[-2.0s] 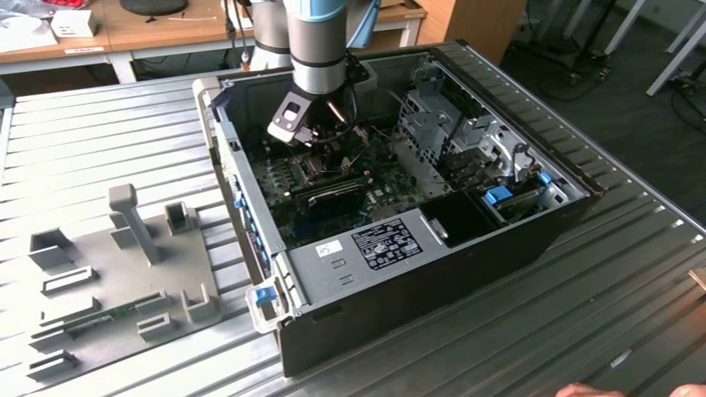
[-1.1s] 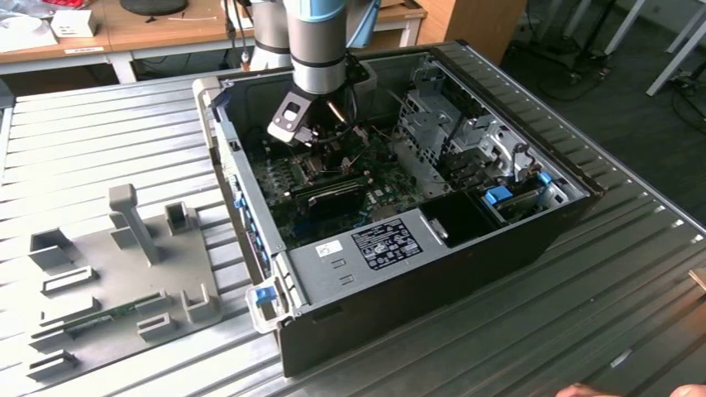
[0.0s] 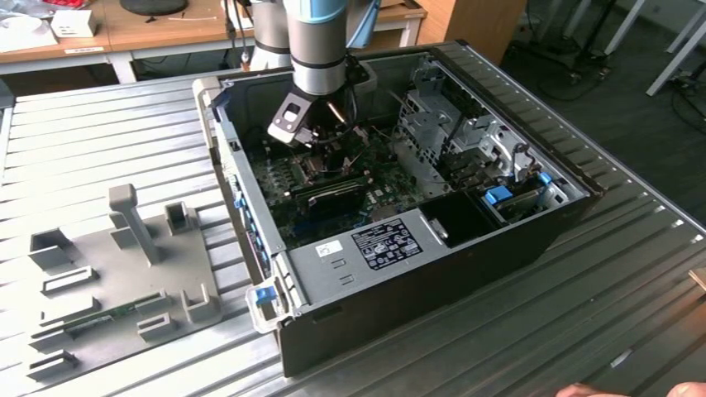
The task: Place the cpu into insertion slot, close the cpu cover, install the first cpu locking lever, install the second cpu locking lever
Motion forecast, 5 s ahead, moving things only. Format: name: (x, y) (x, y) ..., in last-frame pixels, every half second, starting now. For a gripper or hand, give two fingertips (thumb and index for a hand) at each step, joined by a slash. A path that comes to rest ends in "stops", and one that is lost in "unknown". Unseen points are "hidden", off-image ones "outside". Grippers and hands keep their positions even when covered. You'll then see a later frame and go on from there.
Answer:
gripper: (330, 173)/(319, 155) (330, 173)/(319, 154) (330, 170)/(319, 152) (330, 167)/(319, 149) (330, 164)/(319, 145) (331, 161)/(319, 143) (331, 161)/(319, 143) (331, 161)/(319, 142) (331, 161)/(319, 142) (329, 159)/(321, 146) (327, 156)/(323, 149)

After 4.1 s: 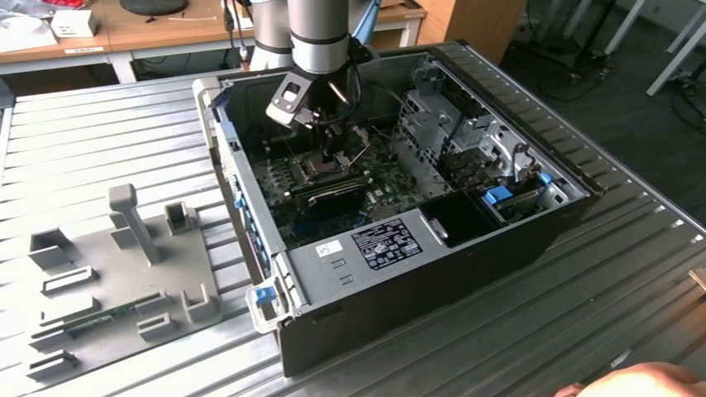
gripper: (330, 160)/(320, 143) (328, 158)/(322, 147) (327, 156)/(323, 149) (326, 154)/(324, 151) (325, 153)/(325, 152) stops

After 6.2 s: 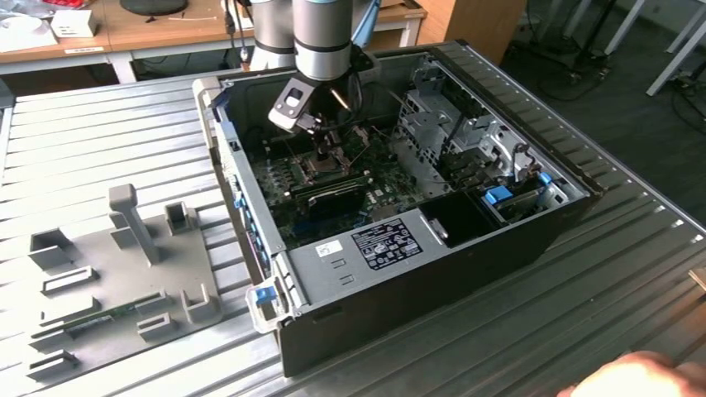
human hand: (574, 395)/(557, 395) (574, 395)/(557, 395) (582, 395)/(560, 395) (596, 395)/(565, 395) outside outside outside outside outside outside outside

